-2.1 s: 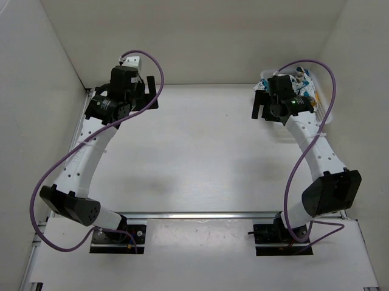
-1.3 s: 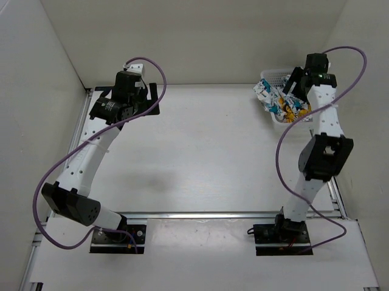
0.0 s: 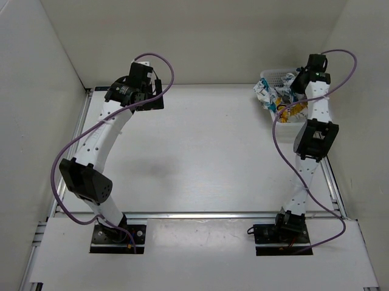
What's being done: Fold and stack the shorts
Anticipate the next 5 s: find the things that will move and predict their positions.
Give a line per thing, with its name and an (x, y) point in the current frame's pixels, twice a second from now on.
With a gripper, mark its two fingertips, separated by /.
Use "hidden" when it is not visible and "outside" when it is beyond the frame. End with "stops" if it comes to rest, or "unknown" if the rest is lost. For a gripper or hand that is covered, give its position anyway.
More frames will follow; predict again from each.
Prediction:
patterned shorts: (287, 97) (251, 83) (210, 110) (176, 161) (175, 161) (187, 154) (194, 158) (196, 164) (188, 159) (195, 141) (198, 135)
robot's left gripper: (137, 107)/(158, 105) (123, 119)/(143, 112) (95, 108)/(114, 95) (123, 154)/(141, 144) (156, 172)/(156, 172) (214, 125)/(221, 125) (179, 123)/(179, 123) (170, 163)/(185, 163) (178, 123)/(178, 123) (162, 83)/(162, 82) (140, 99)/(145, 96)
robot's right gripper: (293, 90)/(293, 90) (266, 26)/(266, 26) (218, 75)/(224, 75) (223, 128)/(241, 130) (223, 139)/(242, 140) (258, 121)/(279, 128) (256, 143)/(276, 150) (207, 187)/(226, 182) (209, 185)/(210, 185) (238, 138)/(238, 138) (235, 123)/(251, 124)

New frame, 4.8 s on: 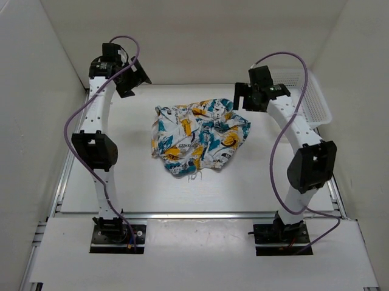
patterned shorts: (198, 135) (198, 135) (204, 133) (213, 133) (221, 133) (226, 132) (227, 130) (225, 130) (224, 130) (214, 137) (205, 143)
robot's left gripper: (136, 94)/(151, 83) (155, 152)/(173, 147) (184, 159)/(184, 159) (218, 135)/(224, 135) (202, 156)/(221, 156) (186, 143)/(198, 141) (182, 132)/(186, 132) (190, 144)/(206, 146) (183, 140)/(183, 140) (132, 108)/(148, 100) (164, 168)/(183, 168)
robot's right gripper: (236, 108)/(256, 110) (214, 161)/(234, 160) (246, 144)/(266, 149) (262, 144)/(281, 153) (251, 157)/(265, 171) (251, 148)/(253, 151) (255, 129)/(255, 129) (255, 135)/(255, 135) (257, 137)/(257, 137) (244, 144)/(255, 148) (246, 147)/(261, 153)

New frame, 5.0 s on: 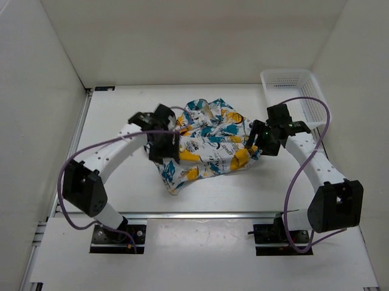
patterned shorts: (205, 143) (205, 143) (207, 140) (205, 110) (196, 99) (201, 126) (201, 128) (201, 128) (199, 126) (203, 126) (205, 117)
robot's left gripper: (164, 164)/(179, 163) (172, 189)/(190, 193) (174, 186)/(175, 186) (162, 97)/(162, 97) (137, 112)/(143, 110) (143, 150)/(144, 150) (150, 167)/(166, 156) (160, 145)/(160, 145) (148, 148)/(163, 138) (153, 161)/(167, 154) (163, 111)/(163, 111)
robot's right gripper: (246, 147)/(262, 153) (246, 146)/(262, 155) (247, 152)/(251, 154) (244, 88)/(244, 88) (240, 113)/(242, 114) (257, 154)/(261, 156) (249, 152)/(257, 166) (245, 150)/(250, 163) (241, 152)/(241, 152) (245, 154)/(245, 154) (252, 115)/(252, 115)

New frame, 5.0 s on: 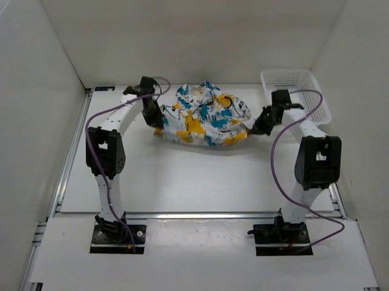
patterned shorts: (205, 118) (207, 108) (206, 125) (205, 132) (200, 122) (190, 104) (192, 113) (191, 115) (200, 122) (200, 145) (200, 152)
robot's left gripper: (162, 127)/(162, 127) (144, 90)/(144, 90) (141, 144)/(141, 144) (141, 143)/(141, 143) (140, 129)/(140, 129) (119, 113)/(119, 113) (122, 108)/(122, 108) (121, 104)/(121, 104) (119, 112)/(119, 112) (128, 160)/(128, 160) (126, 156)/(126, 156)
robot's right gripper: (250, 132)/(250, 132) (256, 86)/(256, 86) (254, 141)/(259, 143) (238, 171)/(247, 178) (236, 152)/(236, 152) (239, 103)/(239, 103) (243, 92)/(243, 92) (243, 101)/(243, 101) (248, 115)/(248, 115) (242, 170)/(250, 173) (228, 191)/(239, 196)

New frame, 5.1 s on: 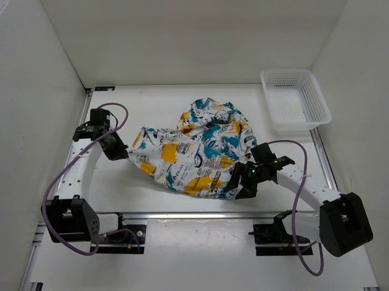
patterned shorts: (200, 152) (199, 151) (199, 151) (196, 138) (190, 115) (179, 90) (175, 92) (178, 126) (182, 140) (183, 145) (189, 156)
robot's left gripper: (127, 156)/(127, 156) (126, 151)/(126, 151) (125, 150)/(125, 150) (122, 135)/(122, 135) (117, 102)/(117, 102) (108, 61)/(108, 61) (79, 65)/(79, 65) (84, 65)/(84, 65) (131, 85)/(131, 85) (129, 94)/(129, 94) (142, 129)/(142, 129)
robot's right gripper: (225, 190)/(235, 197) (220, 188)/(226, 200) (222, 192)/(225, 199) (229, 154)/(229, 154) (250, 108)/(250, 108) (238, 55)/(238, 55) (259, 69)/(259, 69) (260, 91)/(260, 91) (239, 101)/(239, 101) (234, 104)/(234, 104) (246, 123)/(246, 123)

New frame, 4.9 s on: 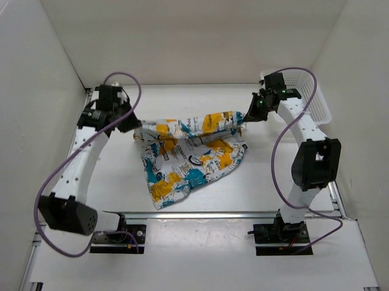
patterned shorts: (188, 154) (195, 172) (198, 176) (198, 176) (188, 155) (187, 153) stops
robot's left gripper: (140, 125)/(140, 125) (151, 181)/(151, 181) (150, 175)/(160, 171) (165, 170)/(165, 170) (164, 131)/(165, 131) (134, 141)/(148, 133) (140, 179)/(149, 173) (146, 169)/(146, 169) (141, 137)/(141, 137) (138, 172)/(154, 164) (143, 177)/(152, 173)
robot's right gripper: (245, 121)/(245, 121) (258, 149)/(259, 149) (254, 148)/(262, 151) (233, 172)/(234, 172) (221, 151)/(223, 151) (232, 131)/(240, 134) (241, 142)/(253, 147) (240, 146)/(244, 148) (241, 125)/(241, 125) (239, 132)/(246, 135) (239, 135)/(246, 138)

